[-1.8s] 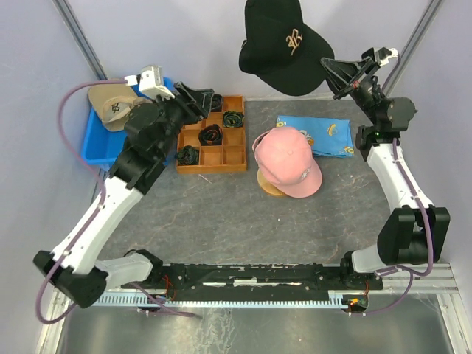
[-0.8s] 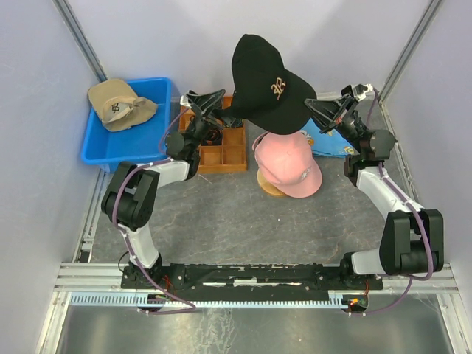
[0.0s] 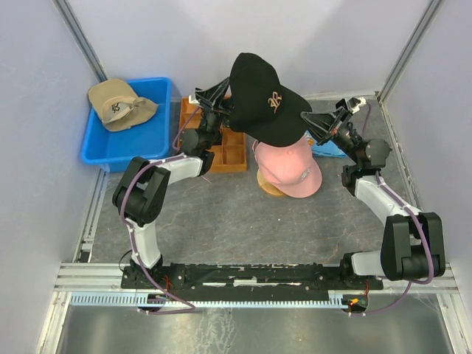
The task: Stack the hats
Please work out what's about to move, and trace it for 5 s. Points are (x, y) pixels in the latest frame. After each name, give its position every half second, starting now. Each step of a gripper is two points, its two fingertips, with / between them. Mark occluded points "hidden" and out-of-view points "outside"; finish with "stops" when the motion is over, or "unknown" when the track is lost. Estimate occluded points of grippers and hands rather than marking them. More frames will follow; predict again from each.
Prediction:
black cap: (265, 102) (266, 108) (267, 116) (271, 125) (281, 117) (289, 126) (292, 148) (292, 150) (293, 137) (293, 133) (293, 140)
robot's left gripper: (247, 85)/(231, 78) (244, 81)/(240, 79) (230, 94)/(230, 94) (236, 105)/(236, 105) (242, 99)/(242, 99) (255, 101)/(255, 101) (262, 113)/(262, 113) (260, 124)/(260, 124) (260, 109)/(260, 109) (261, 106)/(261, 106) (263, 110)/(263, 110)
robot's right gripper: (300, 114)/(300, 114) (299, 119)/(299, 119) (304, 124)/(304, 124) (312, 134)/(312, 134) (321, 117)/(321, 117) (333, 131)/(333, 131) (328, 163)/(328, 163) (328, 162)/(328, 162) (329, 146)/(329, 146) (328, 145)/(328, 145) (328, 150)/(328, 150)

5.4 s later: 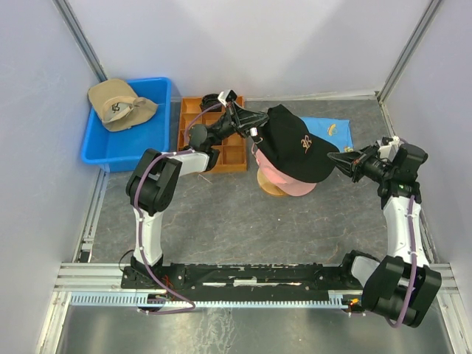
black cap: (294, 145) (294, 152) (289, 157) (275, 159) (265, 160) (259, 158) stops
tan cap: (120, 105) (120, 105) (120, 105) (120, 105) (120, 105) (120, 105) (120, 105) (120, 106) (121, 110) (125, 118) (128, 125)
pink cap: (285, 161) (284, 163) (280, 165) (269, 164) (262, 164) (258, 162) stops
robot's left gripper: (267, 114)/(267, 114) (269, 124)/(269, 124) (264, 135)/(264, 135) (250, 132)/(250, 132) (238, 141)/(238, 141) (235, 136)/(235, 136) (230, 126)/(223, 114) (221, 125)/(214, 111) (225, 112)/(222, 98) (225, 114)/(224, 100) (160, 96)/(167, 78)
robot's right gripper: (329, 157)/(329, 157) (330, 165)/(330, 165) (324, 175)/(324, 175) (306, 178)/(306, 178) (293, 179)/(293, 179) (298, 204)/(306, 211) (306, 210)/(315, 215) (305, 208)/(314, 213) (305, 203)/(313, 208) (306, 203)/(315, 208) (303, 195)/(311, 199)

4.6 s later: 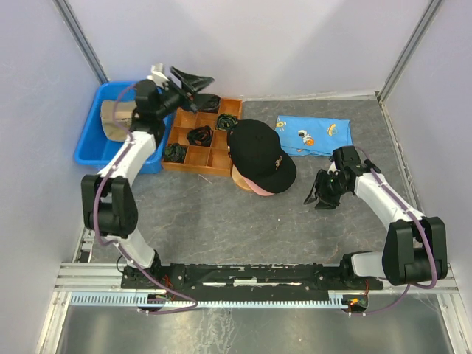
tan cap: (127, 120) (129, 127) (129, 127) (129, 126) (130, 127) (130, 123) (129, 118) (156, 98) (188, 77) (216, 61) (230, 61)
robot's left gripper: (209, 94)/(211, 80) (142, 100)/(151, 82) (122, 130)/(132, 113) (139, 139)/(152, 125) (143, 148)/(155, 133) (142, 137)/(142, 137) (140, 121)/(140, 121) (166, 71)/(166, 71) (175, 50)/(175, 50) (200, 29)/(200, 29) (222, 16)/(222, 16)
robot's right gripper: (305, 202)/(314, 207) (301, 192)/(309, 197) (299, 191)/(308, 196) (300, 188)/(309, 193) (303, 187)/(311, 192) (305, 187)/(313, 192) (305, 180)/(313, 185) (304, 149)/(311, 155) (297, 121)/(302, 125) (265, 108)/(273, 107) (251, 103)/(261, 99)

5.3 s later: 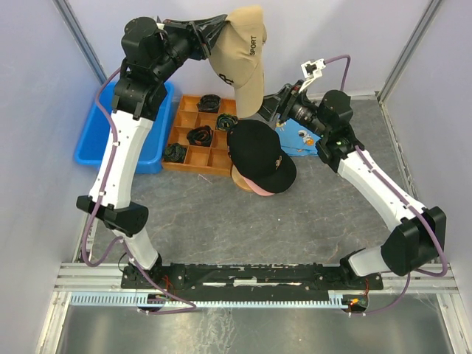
tan cap: (240, 58) (237, 56) (235, 54) (239, 48) (239, 55) (260, 41) (258, 36) (240, 46) (238, 53) (237, 52) (235, 49)
robot's left gripper: (225, 16)/(225, 16) (226, 15)/(226, 15) (225, 11)/(225, 11) (225, 9)/(225, 9) (231, 12)/(231, 12) (186, 4)/outside (194, 81)/(194, 70) (197, 72)/(184, 59) (213, 74)/(200, 58) (221, 72)/(220, 71) (224, 67)/(224, 67)
robot's right gripper: (250, 102)/(261, 98) (259, 98)/(274, 93) (258, 98)/(272, 93) (243, 97)/(256, 95) (239, 87)/(240, 87) (269, 74)/(269, 74) (272, 56)/(272, 56) (253, 70)/(253, 70) (251, 75)/(251, 75) (252, 78)/(252, 78) (268, 73)/(264, 82)

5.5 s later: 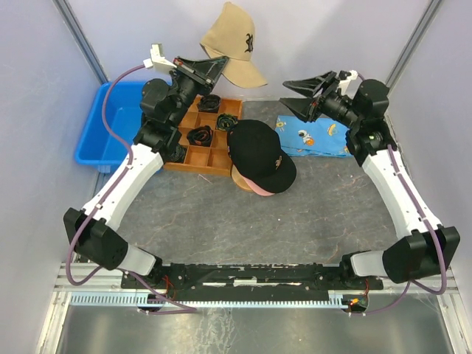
tan cap: (233, 46) (239, 50) (237, 46) (235, 49) (234, 52) (233, 55) (242, 55) (256, 56) (259, 60) (258, 68) (259, 76)
robot's left gripper: (226, 57)/(226, 57) (236, 62)/(236, 62) (234, 60)/(234, 60) (233, 65)/(233, 65) (235, 68)/(235, 68) (232, 70)/(232, 70) (216, 89)/(219, 82) (199, 114)/(194, 100) (238, 78)/(221, 66) (241, 71)/(223, 60) (234, 61)/(232, 61)
robot's right gripper: (284, 84)/(281, 98) (276, 89)/(272, 104) (274, 83)/(270, 98) (270, 77)/(265, 92) (265, 77)/(262, 88) (263, 73)/(263, 73) (287, 62)/(287, 62) (290, 71)/(290, 71) (290, 78)/(290, 78) (289, 81)/(289, 81) (289, 92)/(289, 92)

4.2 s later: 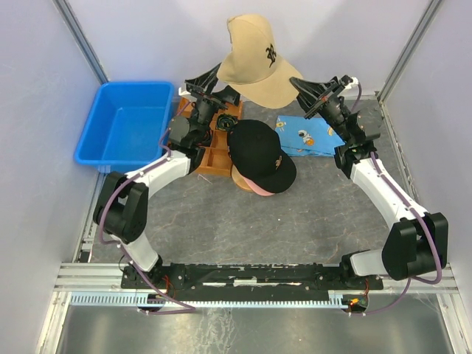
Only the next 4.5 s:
tan cap: (258, 63) (257, 71) (260, 79) (260, 98) (264, 124) (268, 140) (265, 147) (262, 153) stops
robot's left gripper: (241, 74)/(223, 63) (242, 68)/(224, 58) (228, 66)/(228, 65) (214, 71)/(213, 71) (231, 86)/(231, 86) (240, 101)/(240, 101) (231, 120)/(230, 120) (233, 129)/(233, 128) (236, 131)/(236, 130) (232, 136)/(232, 136)
robot's right gripper: (289, 80)/(289, 80) (288, 89)/(288, 89) (295, 96)/(295, 96) (299, 119)/(299, 119) (297, 147)/(297, 147) (296, 161)/(296, 161) (287, 167)/(287, 167) (288, 177)/(288, 177) (285, 179)/(285, 179) (284, 176)/(284, 176)

